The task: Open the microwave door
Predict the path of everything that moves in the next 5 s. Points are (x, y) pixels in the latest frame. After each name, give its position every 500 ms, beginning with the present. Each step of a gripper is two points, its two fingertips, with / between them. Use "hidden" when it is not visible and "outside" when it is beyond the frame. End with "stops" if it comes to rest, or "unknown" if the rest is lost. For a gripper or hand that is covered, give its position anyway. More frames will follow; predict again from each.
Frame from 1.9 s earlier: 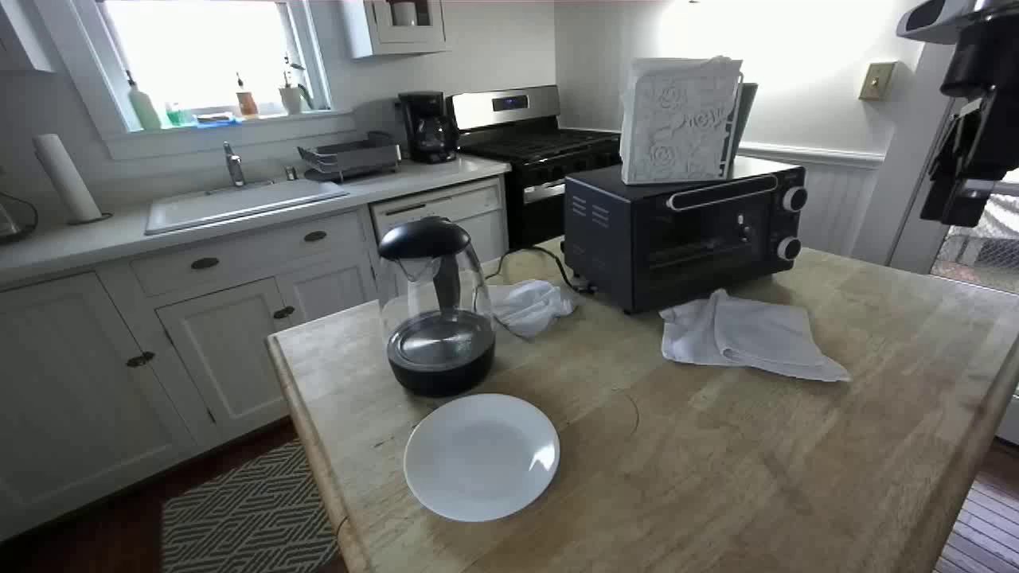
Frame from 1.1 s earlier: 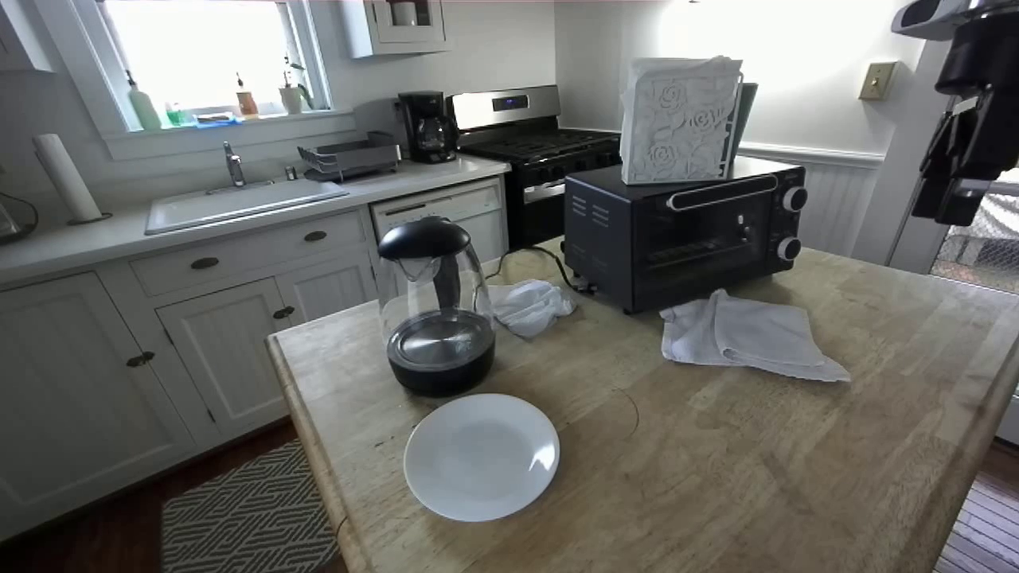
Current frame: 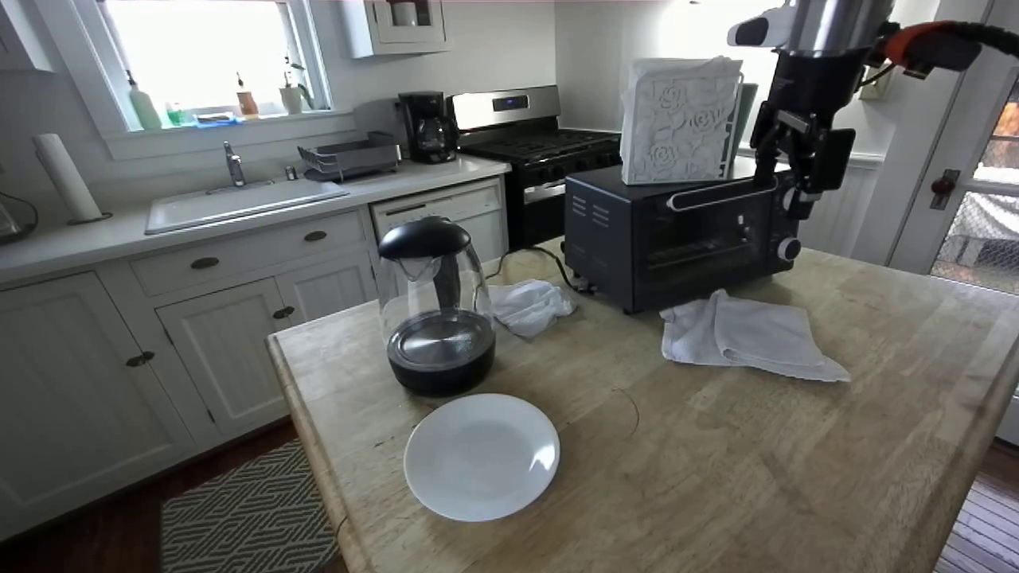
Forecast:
gripper: (762, 187)/(794, 217) (753, 184)/(784, 215) (713, 179)/(735, 216) (700, 189)/(722, 228) (697, 187)/(721, 227) (716, 204)/(745, 242) (772, 215)/(808, 248) (817, 244)/(862, 273) (767, 210)/(801, 243) (713, 181)/(746, 219) (695, 186)/(726, 227)

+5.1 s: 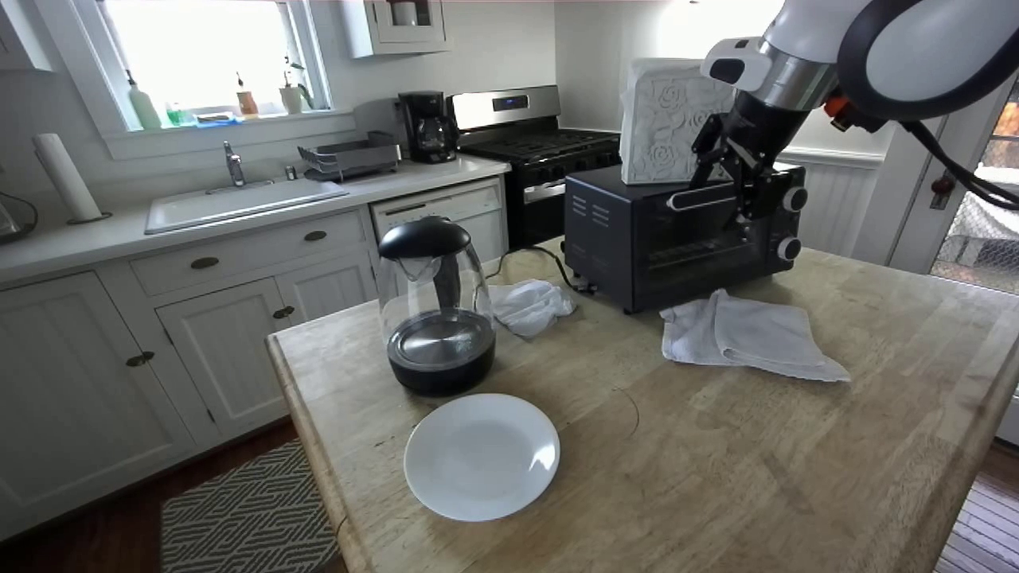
toaster oven glass door: (709, 232) (714, 235) (724, 246) (727, 250) (726, 248) (722, 243) (717, 239) (713, 235) stops
gripper: (696, 188)/(726, 229) (714, 202)/(749, 240) (759, 232)/(804, 263) (766, 239)/(811, 269) (755, 233)/(794, 267) (755, 224)/(797, 263) (768, 238)/(813, 277) (742, 201)/(779, 242) (732, 191)/(768, 233) (703, 190)/(739, 232) (687, 189)/(720, 231)

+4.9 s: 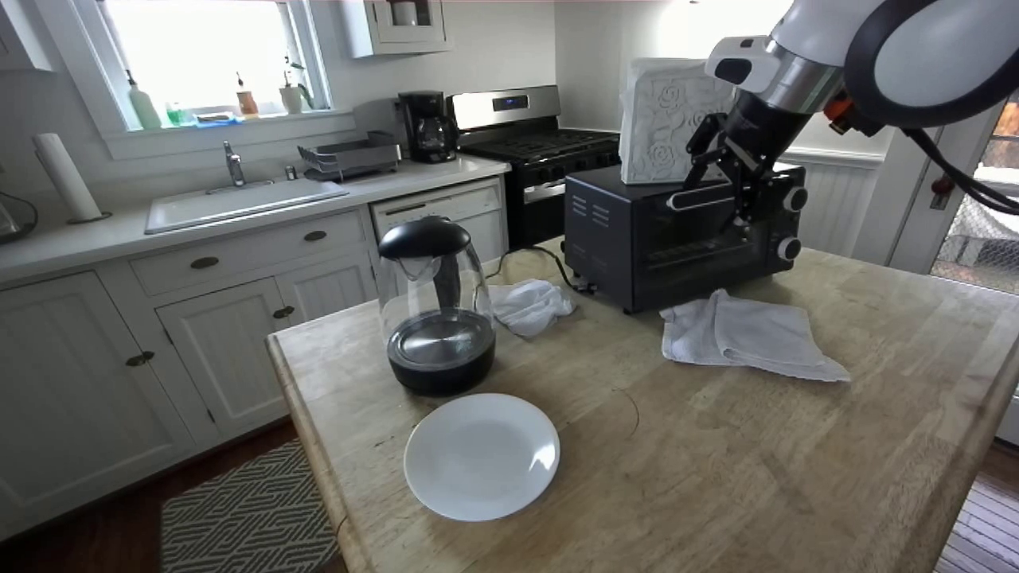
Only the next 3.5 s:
toaster oven glass door: (709, 232) (709, 232) (710, 234) (716, 238) (728, 250) (742, 281) (750, 312) (751, 313)
gripper: (689, 189)/(722, 231) (688, 195)/(722, 236) (701, 200)/(739, 238) (724, 205)/(767, 241) (753, 230)/(804, 264) (777, 262)/(836, 297) (791, 279)/(850, 315) (845, 223)/(879, 252)

